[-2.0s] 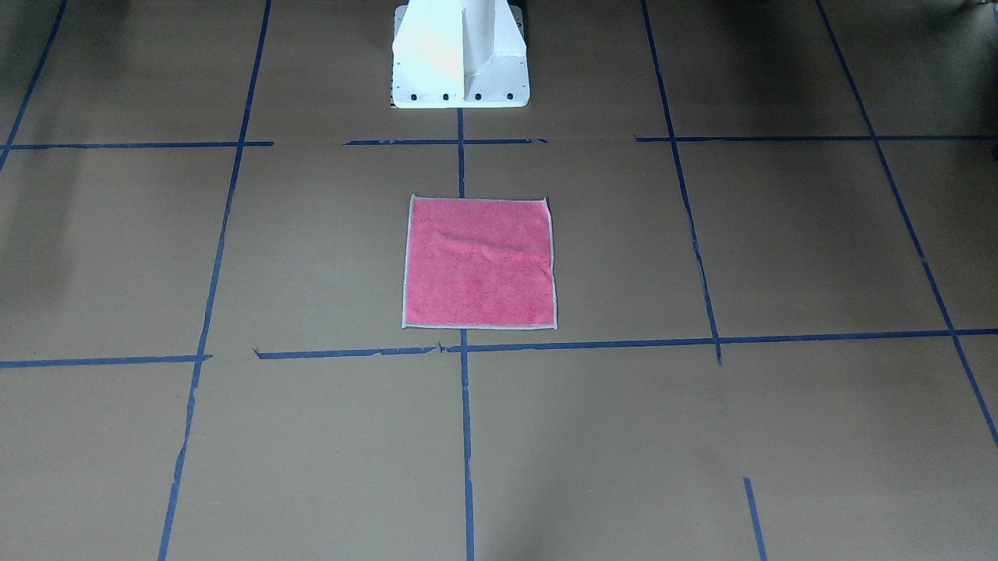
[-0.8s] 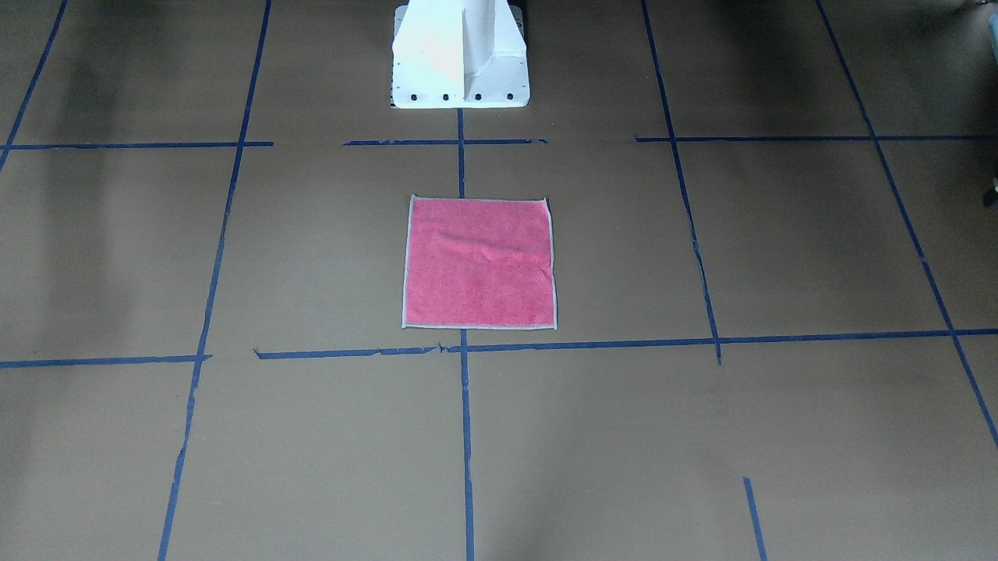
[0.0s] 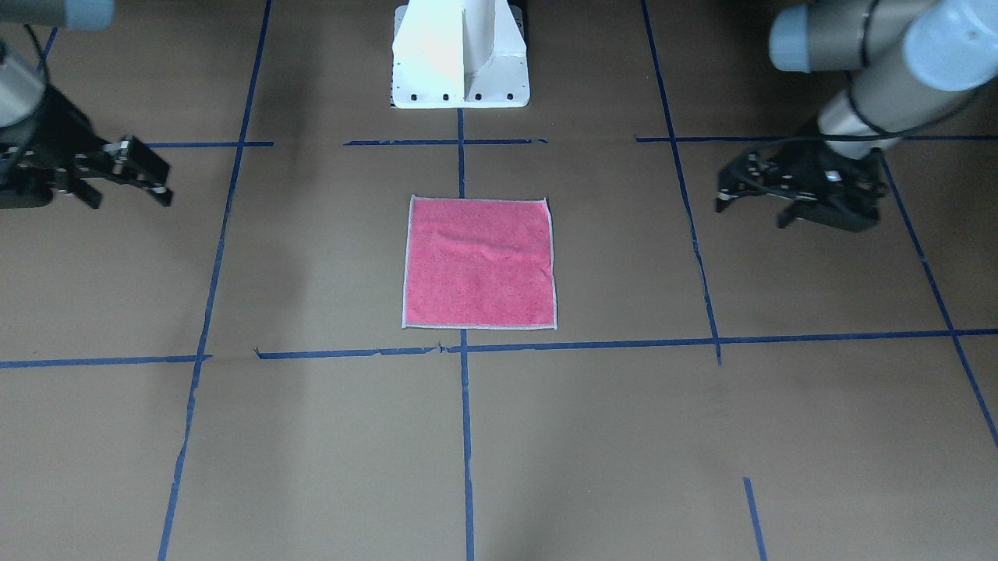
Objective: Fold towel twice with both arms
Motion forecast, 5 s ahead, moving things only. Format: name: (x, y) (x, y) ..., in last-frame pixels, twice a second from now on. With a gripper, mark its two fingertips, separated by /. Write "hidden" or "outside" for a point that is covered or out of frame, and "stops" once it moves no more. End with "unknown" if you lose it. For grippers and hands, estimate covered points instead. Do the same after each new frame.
robot's left gripper: (785, 226)/(727, 211) (644, 207)/(589, 204) (589, 200)/(540, 204) (564, 216)/(528, 221) (557, 216)/(527, 220) (548, 215)/(530, 217) (540, 216)/(540, 216) stops
robot's right gripper: (160, 199)/(94, 202) (307, 189)/(246, 186) (354, 176)/(297, 172) (357, 175)/(300, 170) (357, 174)/(301, 170) (358, 174)/(301, 170) (362, 174)/(306, 169) (397, 181)/(346, 167) (425, 202)/(393, 188) (426, 204)/(404, 194) (425, 203)/(412, 196)

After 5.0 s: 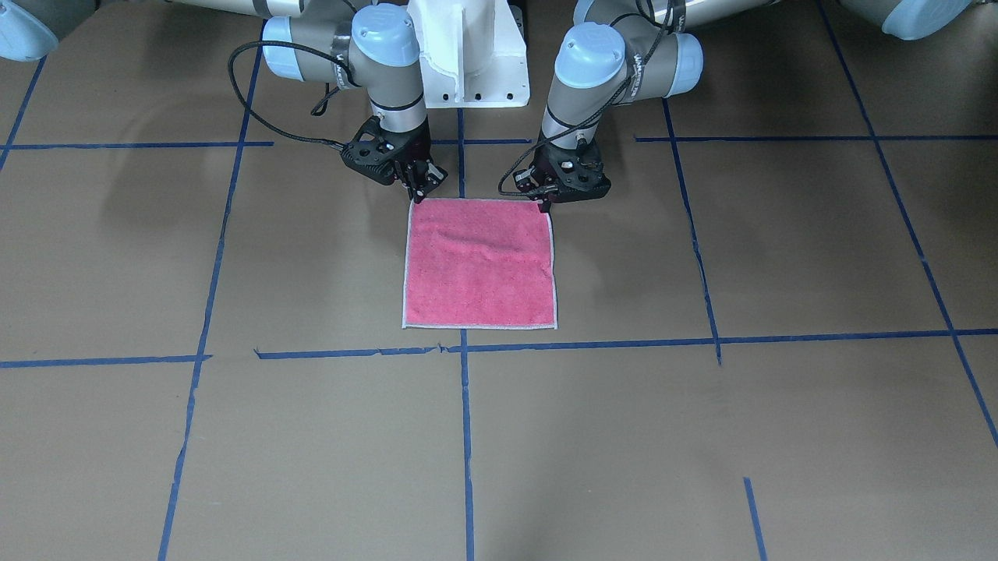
pink and gray towel: (480, 263) (479, 264) (477, 262) (468, 210) (469, 225) (470, 237) (470, 243) stops
robot's left gripper: (541, 215)/(541, 215) (542, 215)/(541, 215) (531, 197)/(531, 197) (527, 150)/(527, 150) (538, 181)/(537, 181) (538, 219)/(538, 219) (539, 234)/(539, 234) (567, 266)/(551, 270) (586, 259)/(534, 267) (580, 235)/(529, 240) (561, 223)/(524, 228)
robot's right gripper: (425, 203)/(412, 196) (414, 208)/(414, 208) (406, 190)/(406, 190) (400, 152)/(399, 152) (397, 172)/(397, 171) (404, 207)/(404, 207) (411, 243)/(410, 242) (402, 274)/(392, 269) (409, 283)/(361, 266) (343, 262)/(285, 255) (294, 249)/(233, 248)

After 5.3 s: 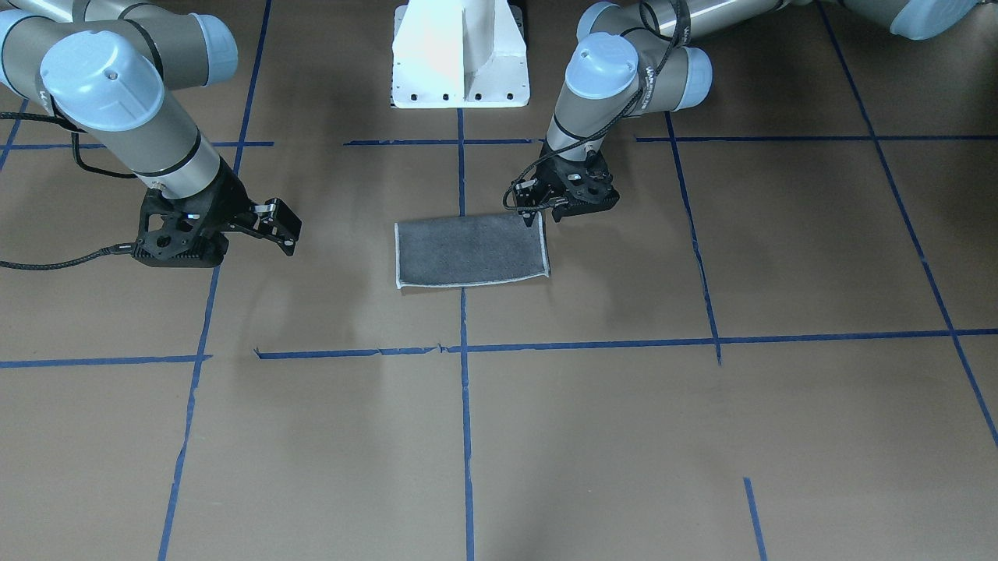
pink and gray towel: (471, 251) (471, 251) (471, 251) (470, 251) (456, 253) (440, 258) (426, 263) stops
robot's left gripper: (552, 224)/(526, 228) (548, 223)/(526, 226) (542, 222)/(526, 224) (529, 220)/(529, 220) (486, 212)/(486, 212) (413, 237)/(412, 238) (386, 248)/(384, 249) (391, 247)/(361, 254) (468, 248)/(409, 256) (684, 268)/(623, 257) (927, 257)/(861, 236)
robot's right gripper: (290, 249)/(229, 248) (288, 251)/(227, 249) (286, 252)/(225, 250) (284, 252)/(223, 249) (275, 248)/(215, 246) (252, 246)/(191, 248) (244, 248)/(183, 250) (245, 248)/(182, 250) (225, 246)/(162, 250) (63, 242)/outside outside

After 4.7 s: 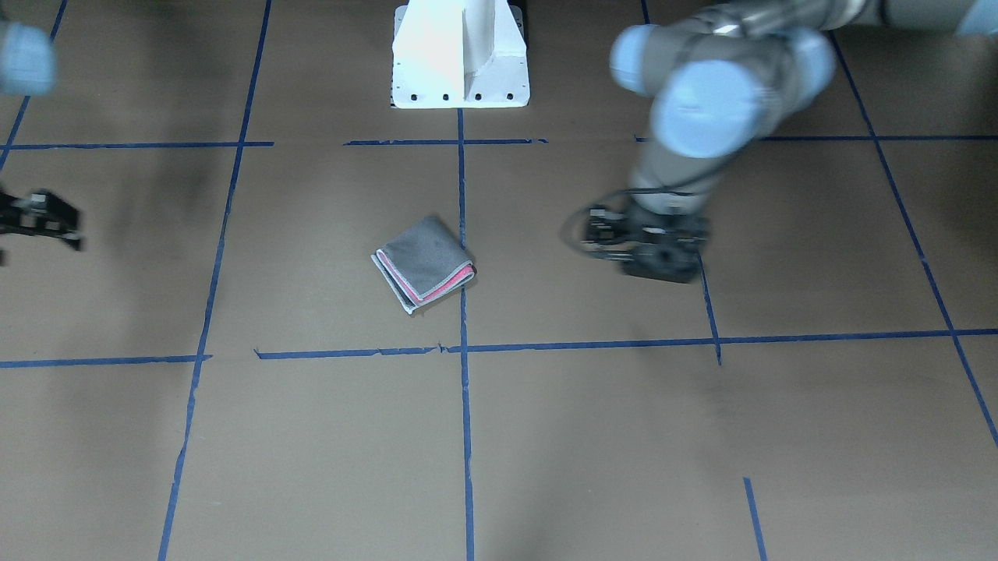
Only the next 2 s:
robot's left gripper: (763, 272)/(700, 256) (989, 238)/(922, 220) outside/(974, 187) stops
robot's right gripper: (1, 230)/outside outside outside stops

